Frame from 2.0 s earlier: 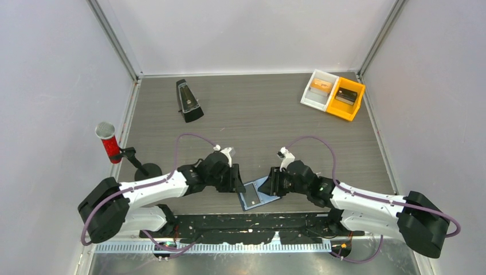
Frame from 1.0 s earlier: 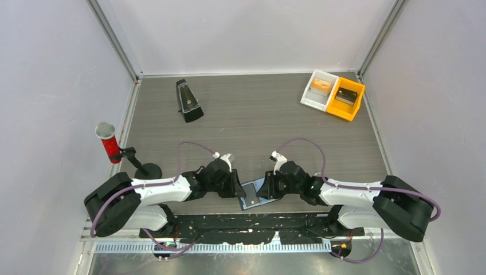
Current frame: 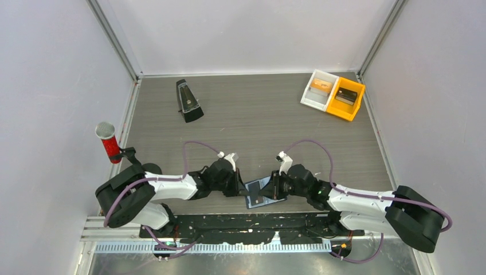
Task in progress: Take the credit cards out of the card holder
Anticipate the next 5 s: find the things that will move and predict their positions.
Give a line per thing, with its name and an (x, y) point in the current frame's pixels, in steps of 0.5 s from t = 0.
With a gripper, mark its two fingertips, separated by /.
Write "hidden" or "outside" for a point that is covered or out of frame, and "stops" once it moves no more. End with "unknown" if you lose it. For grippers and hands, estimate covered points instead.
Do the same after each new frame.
black credit card: (255, 193) (254, 195) (253, 196) (253, 197) (257, 194) (258, 193) (259, 192) (262, 191) (266, 184) (265, 179) (264, 179)
robot's left gripper: (248, 193)/(248, 193) (240, 195)/(240, 195) (238, 196)/(241, 196) (241, 196)/(245, 196) (244, 193)/(245, 193) (246, 192)/(247, 192) (246, 192)/(247, 192) (245, 192)/(247, 192) (238, 192)/(244, 192) (239, 180)/(249, 181) (255, 183)/(262, 185)
robot's right gripper: (259, 193)/(260, 193) (259, 195)/(259, 195) (257, 195)/(258, 195) (257, 196)/(258, 196) (260, 193)/(261, 193) (263, 193)/(264, 193) (264, 191)/(265, 191) (267, 190)/(267, 190) (273, 183)/(273, 183) (270, 179)/(270, 179) (270, 179)/(270, 179)

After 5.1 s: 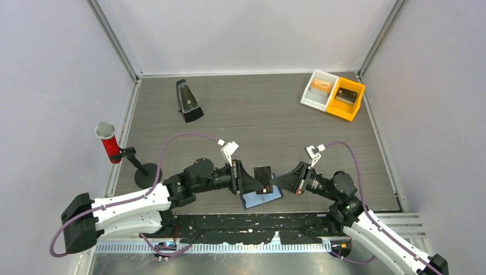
black credit card: (264, 180) (258, 191) (254, 199) (254, 201) (254, 201) (251, 180) (279, 130) (333, 101) (347, 94) (348, 91) (348, 89)
robot's left gripper: (261, 185)/(263, 185) (256, 197)/(257, 197) (253, 205)/(253, 206) (252, 206)/(252, 207) (252, 206)/(252, 206) (233, 194)/(246, 202) (209, 179)/(228, 189) (200, 175)/(220, 186) (190, 167)/(212, 180) (186, 167)/(207, 181) (186, 167)/(207, 181)
robot's right gripper: (270, 181)/(270, 181) (267, 185)/(268, 180) (262, 190)/(264, 186) (262, 194)/(262, 191) (261, 191)/(261, 191) (260, 174)/(260, 173) (287, 129)/(288, 129) (339, 102)/(340, 103) (356, 98)/(356, 99) (355, 92)/(355, 92) (356, 89)/(356, 90)

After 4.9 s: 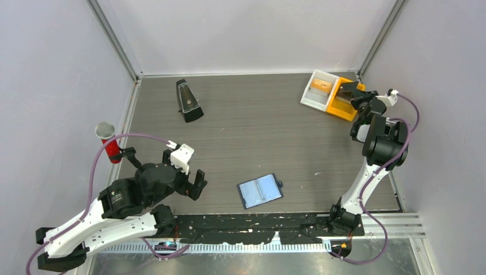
robot's right gripper: (355, 89)/(356, 90) (354, 92)/(354, 92) (355, 88)/(355, 89) (354, 88)/(355, 90) (353, 88)/(355, 91) (352, 86)/(356, 93) (351, 80)/(355, 86) (336, 95)/(337, 101) (315, 105)/(317, 110) (269, 141)/(278, 142) (252, 184)/(268, 178)

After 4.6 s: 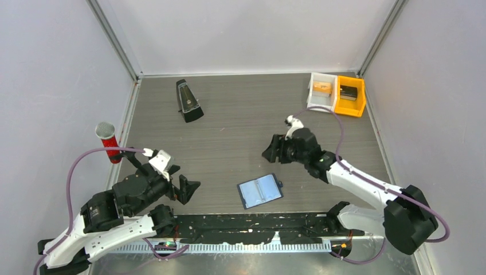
robot's left gripper: (181, 167)/(200, 181) (181, 167)/(201, 181) (181, 167)/(201, 181) (181, 166)/(201, 180) (180, 166)/(200, 180) (179, 166)/(199, 180) (179, 166)/(199, 180) (191, 171)/(209, 184) (213, 184)/(228, 188) (234, 187)/(241, 187) (239, 189)/(243, 189)
robot's right gripper: (263, 154)/(275, 154) (250, 187)/(266, 181) (247, 194)/(264, 187) (241, 196)/(259, 188) (238, 196)/(255, 188) (237, 199)/(252, 191) (237, 198)/(250, 191) (236, 197)/(249, 192) (243, 195)/(255, 192) stops

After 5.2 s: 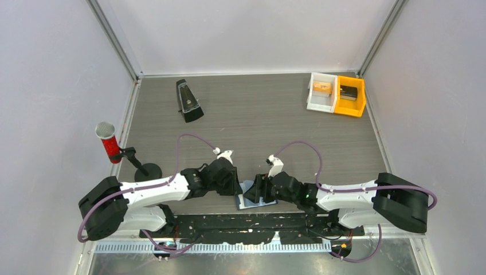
robot's left gripper: (238, 191)/(242, 191) (235, 191)/(240, 191) (231, 188)/(237, 188) (211, 180)/(220, 180) (208, 183)/(217, 183) (208, 184)/(217, 184) (213, 186)/(222, 186) (224, 187)/(233, 187) (229, 180)/(237, 179) (234, 180)/(241, 180) (236, 183)/(241, 183)

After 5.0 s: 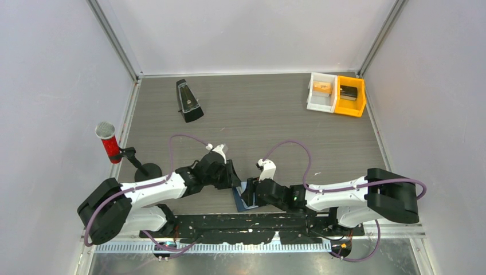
robot's left gripper: (236, 184)/(241, 183) (242, 183)/(242, 183) (243, 185)/(243, 185) (244, 185)/(244, 185) (243, 186)/(243, 186) (242, 187)/(242, 187) (239, 185)/(242, 185) (235, 188)/(239, 188) (243, 193)/(244, 193) stops
robot's right gripper: (242, 195)/(254, 192) (242, 196)/(255, 193) (243, 193)/(257, 190) (244, 194)/(258, 191) (254, 192)/(269, 189) (268, 186)/(281, 184) (250, 195)/(255, 193) (252, 199)/(256, 198) (253, 196)/(257, 195) (256, 195)/(260, 194) (257, 196)/(261, 196)

